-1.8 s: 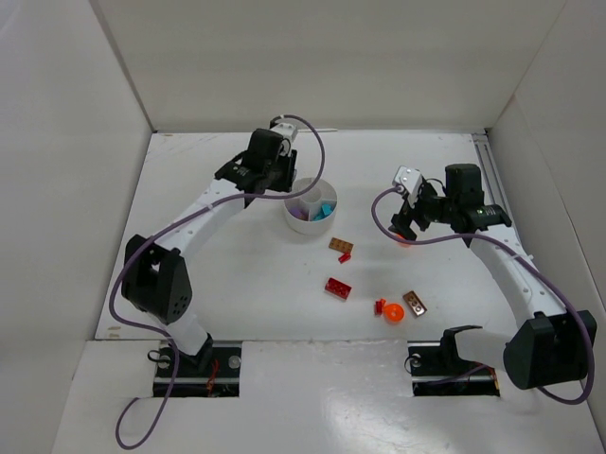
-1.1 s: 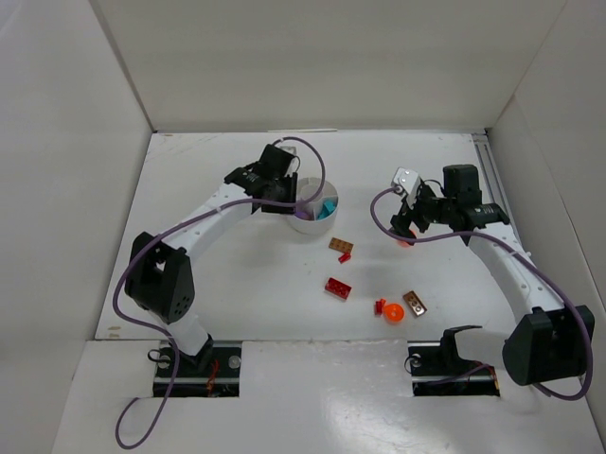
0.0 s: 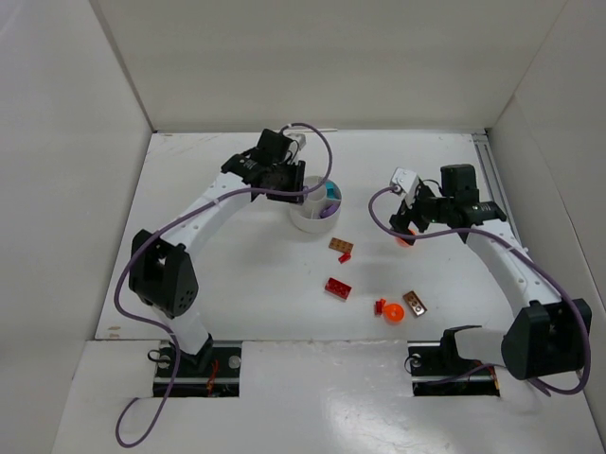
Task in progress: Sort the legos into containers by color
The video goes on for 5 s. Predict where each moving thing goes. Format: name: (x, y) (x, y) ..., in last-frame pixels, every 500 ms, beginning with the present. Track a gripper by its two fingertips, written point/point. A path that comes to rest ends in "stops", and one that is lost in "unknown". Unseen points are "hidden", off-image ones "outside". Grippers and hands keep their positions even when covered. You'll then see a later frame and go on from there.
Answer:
white round divided container: (315, 203) (313, 201) (306, 196) stops
large red brick: (338, 288) (338, 288) (338, 288) (338, 288) (338, 288) (338, 288) (338, 288) (338, 288) (337, 288) (336, 279) (338, 265)
robot's left gripper: (294, 199)/(302, 200) (314, 208)/(322, 211) (308, 203)/(318, 205) (301, 206)/(311, 208) (298, 203)/(312, 205) (293, 199)/(321, 203) (277, 174)/(314, 176) (251, 220)/(287, 216) (262, 227)/(296, 223) (270, 236)/(302, 232) (307, 253)/(329, 259)
robot's right gripper: (388, 230)/(401, 203) (388, 232)/(400, 205) (388, 232)/(401, 205) (388, 232)/(401, 205) (389, 231)/(402, 203) (389, 230)/(402, 203) (371, 238)/(380, 206) (343, 296)/(345, 265) (340, 298)/(345, 270) (339, 289)/(341, 279) (338, 270)/(341, 257)

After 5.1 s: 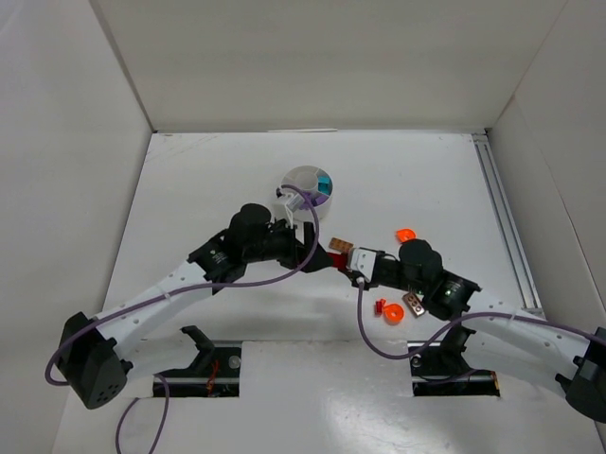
large red brick: (338, 261) (338, 257) (328, 237) (283, 176) (283, 182) (286, 187) (291, 195) stops
robot's left gripper: (314, 254)/(333, 260) (331, 256)/(337, 258) (332, 240)/(337, 242) (277, 177)/(283, 176) (276, 182)/(282, 182) (281, 186)/(287, 186) (273, 186)/(292, 186) (245, 192)/(277, 185) (242, 215)/(272, 204) stops
robot's right gripper: (337, 268)/(340, 255) (336, 263)/(339, 250) (335, 266)/(345, 231) (362, 240)/(380, 209) (394, 234)/(417, 207) (386, 243)/(405, 216) (361, 249)/(376, 224) (348, 262)/(369, 245) (334, 263)/(355, 253) (338, 259)/(343, 257) (336, 268)/(350, 259)

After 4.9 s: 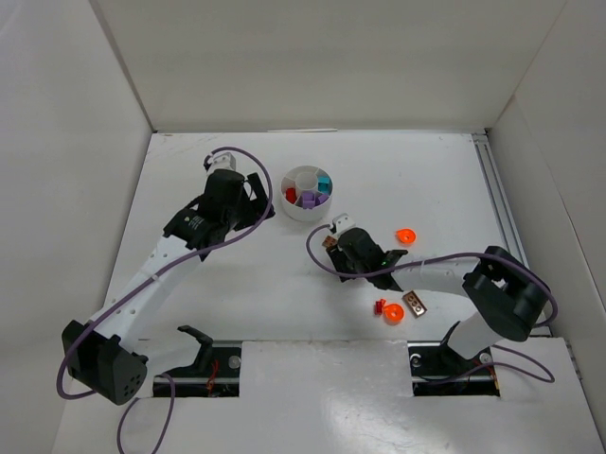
small red lego piece: hidden hidden hidden (339, 268) (331, 333) (332, 336) (331, 340) hidden hidden hidden hidden
robot's left gripper: (242, 217)/(271, 206) (244, 219)/(273, 209) (245, 219)/(274, 210) (237, 227)/(265, 215) (231, 228)/(257, 214) (240, 241)/(265, 228) stops
robot's right gripper: (338, 267)/(351, 259) (342, 274)/(354, 265) (345, 273)/(353, 267) (334, 216)/(337, 212) (328, 215)/(331, 209) (333, 316)/(331, 299) (332, 343)/(326, 322) (333, 347)/(327, 327) (331, 345)/(326, 330) (330, 343)/(326, 331) (307, 256)/(306, 244)

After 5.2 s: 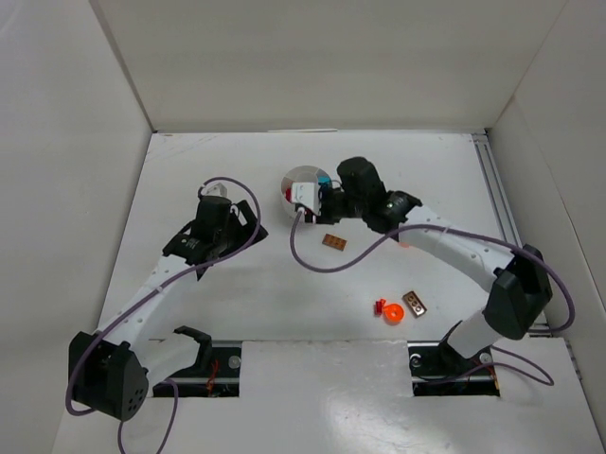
robot's left gripper: (242, 244)/(265, 232) (240, 243)/(263, 231) (241, 245)/(264, 233) (240, 244)/(265, 231) (319, 268)/(349, 274) (357, 307)/(381, 319) (371, 307)/(388, 316) (374, 304)/(377, 306) (352, 262)/(357, 263) (279, 177)/(283, 176) (282, 181)/(287, 180)
robot's right gripper: (304, 215)/(305, 203) (288, 182)/(288, 170) (289, 191)/(288, 176) (297, 199)/(297, 166) (402, 210)/(428, 185) (425, 223)/(455, 203) (423, 225)/(452, 205) (424, 225)/(452, 205) (426, 225)/(455, 205) (431, 226)/(461, 207) (434, 231)/(463, 214)

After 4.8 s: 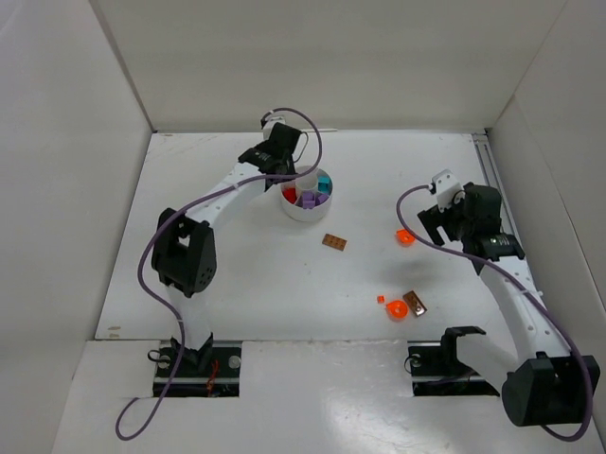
round orange lego piece: (397, 309) (397, 309) (397, 309) (397, 309) (396, 308) (391, 304) (386, 301) (384, 302) (386, 306) stops
glossy dark brown plate: (415, 304) (415, 304) (415, 304) (415, 304) (414, 303) (408, 302) (404, 300) (403, 299) hidden hidden (401, 297)
robot's left gripper: (282, 175)/(286, 174) (282, 182)/(291, 181) (277, 187)/(290, 185) (256, 208)/(284, 200) (256, 217)/(285, 209) (255, 216)/(283, 208) (254, 216)/(282, 209) (254, 217)/(282, 209) (255, 220)/(283, 213) stops
robot's right gripper: (434, 227)/(464, 210) (434, 235)/(463, 218) (428, 244)/(456, 227) (413, 288)/(441, 277) (400, 320)/(426, 310) (392, 310)/(416, 301) (386, 296)/(393, 291) (379, 298)/(389, 291) (389, 306)/(400, 301) (388, 304)/(397, 299) (391, 315)/(401, 311)

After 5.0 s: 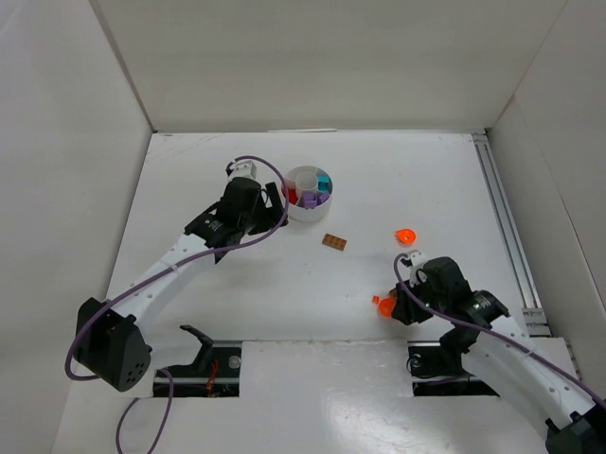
round orange lego piece: (387, 306) (384, 303) (383, 301) (383, 301) (387, 277) (389, 245) hidden hidden hidden hidden (296, 175)
robot's left gripper: (258, 221)/(285, 214) (258, 220)/(285, 214) (259, 222)/(286, 216) (260, 222)/(286, 217) (260, 222)/(285, 217) (246, 214)/(269, 205) (237, 217)/(259, 206) (236, 219)/(257, 208) (235, 220)/(256, 209) (235, 221)/(256, 209) (262, 232)/(285, 225)
robot's right gripper: (391, 315)/(401, 311) (382, 312)/(393, 308) (383, 303)/(392, 300) (385, 300)/(388, 299) (389, 294)/(389, 294) (385, 198)/(385, 198) (316, 136)/(316, 136) (290, 157)/(290, 157) (292, 166)/(292, 166) (293, 171)/(291, 164) (330, 146)/(337, 117)

